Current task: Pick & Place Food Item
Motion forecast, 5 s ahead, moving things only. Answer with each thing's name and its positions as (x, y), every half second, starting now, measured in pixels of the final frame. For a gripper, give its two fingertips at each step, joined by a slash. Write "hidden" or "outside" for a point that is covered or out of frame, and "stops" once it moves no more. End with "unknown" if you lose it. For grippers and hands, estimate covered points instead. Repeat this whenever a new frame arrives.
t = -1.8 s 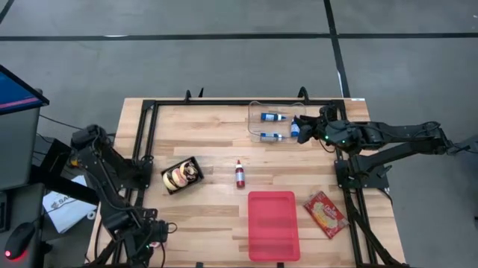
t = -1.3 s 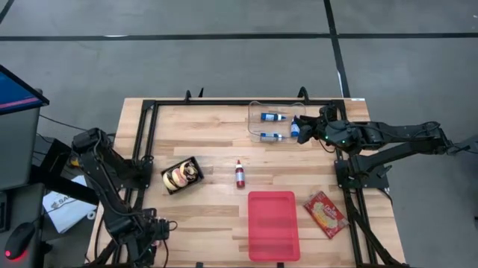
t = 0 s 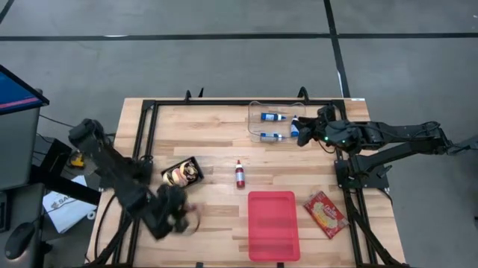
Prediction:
orange food coloring bottle: (190, 208) (237, 140) (258, 114) (264, 112) (264, 118) (266, 122) stops
robot's left gripper: (188, 207)/(190, 212) (231, 136)/(234, 140) (253, 111)/(255, 114) (258, 116)/(260, 119) (255, 117)/(259, 121) (255, 124)/(258, 129) (229, 179)/(226, 186) (239, 173)/(233, 182) (243, 166)/(237, 174) (243, 169)/(236, 177) (238, 173)/(235, 178)
robot's right gripper: (293, 121)/(298, 118) (297, 118)/(301, 115) (300, 116)/(304, 114) (301, 114)/(306, 112) (301, 114)/(306, 112) (300, 115)/(305, 113) (299, 120)/(304, 118) (299, 122)/(303, 120) (299, 124)/(303, 122) (297, 125)/(302, 123) (295, 126)/(301, 125)

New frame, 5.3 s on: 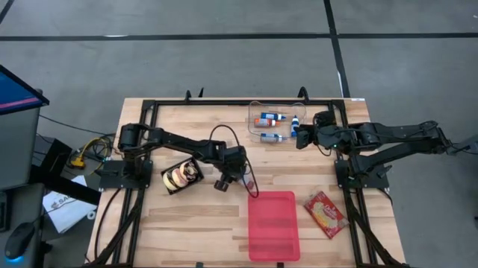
red food coloring bottle: (247, 179) (260, 149) (273, 119) (273, 120) (270, 125) (267, 129) stops
robot's left gripper: (238, 175)/(236, 180) (261, 142)/(262, 148) (271, 116)/(273, 120) (264, 121)/(267, 126) (264, 120)/(267, 126) (264, 118)/(267, 126) (242, 121)/(244, 131) (242, 134)/(244, 144) (244, 140)/(245, 151) (245, 145)/(245, 156) (246, 151)/(245, 163)
robot's right gripper: (294, 127)/(299, 126) (294, 127)/(299, 125) (291, 124)/(296, 122) (291, 124)/(296, 122) (291, 124)/(296, 122) (295, 137)/(300, 135) (322, 165)/(328, 163) (318, 174)/(325, 172) (316, 182)/(323, 179) (315, 186)/(324, 183) (313, 188)/(322, 187)

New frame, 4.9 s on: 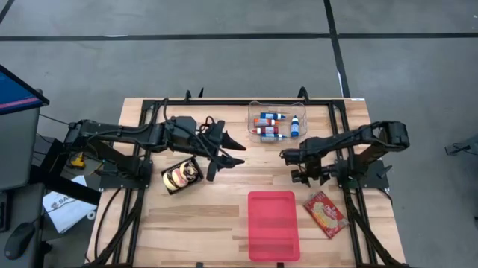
red popcorn packet: (326, 214) (325, 214) (324, 214) (325, 217) (326, 217) (325, 211) (318, 192) (307, 173) hidden hidden (291, 220)
red plastic tray: (273, 226) (273, 226) (273, 226) (273, 226) (273, 226) (273, 226) (273, 226) (273, 226) (273, 226) (273, 226) (283, 226)
robot's left gripper: (246, 150)/(245, 162) (246, 153)/(244, 165) (242, 147)/(239, 159) (240, 141)/(237, 153) (240, 142)/(237, 155) (240, 142)/(237, 155) (241, 141)/(237, 153) (241, 137)/(239, 148) (240, 134)/(239, 145) (215, 115)/(216, 126) (193, 128)/(193, 140)
robot's right gripper: (310, 187)/(320, 185) (312, 193)/(322, 194) (309, 192)/(318, 195) (313, 197)/(323, 200) (313, 197)/(319, 199) (316, 192)/(316, 192) (313, 174)/(313, 174) (297, 160)/(297, 160) (292, 178)/(292, 178) (286, 201)/(286, 201) (281, 207)/(282, 206)

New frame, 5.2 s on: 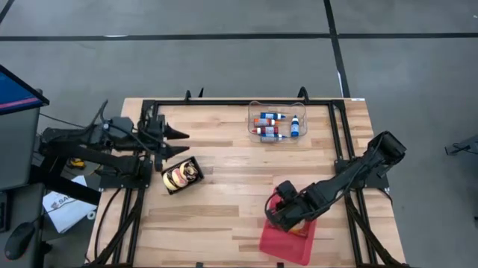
robot's left gripper: (190, 136)/(190, 147) (195, 141)/(196, 149) (194, 154)/(194, 158) (190, 152)/(191, 156) (192, 154)/(193, 158) stops
robot's right gripper: (278, 209)/(282, 207) (279, 210)/(283, 208) (280, 210)/(283, 207) (282, 209)/(286, 206) (282, 183)/(286, 181) (287, 182)/(289, 181) (272, 190)/(274, 189) (266, 187)/(268, 186) (229, 184)/(230, 182) (223, 176)/(224, 173) (264, 156)/(265, 153)

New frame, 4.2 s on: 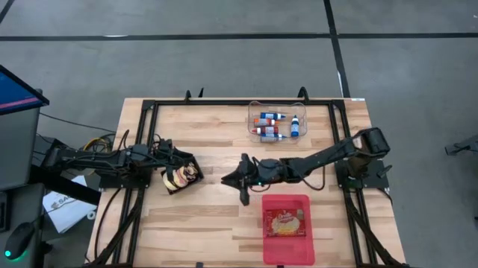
robot's right gripper: (222, 182)/(222, 180) (240, 166)/(240, 163) (278, 151)/(278, 148) (291, 154)/(291, 152) (297, 162)/(297, 159) stops

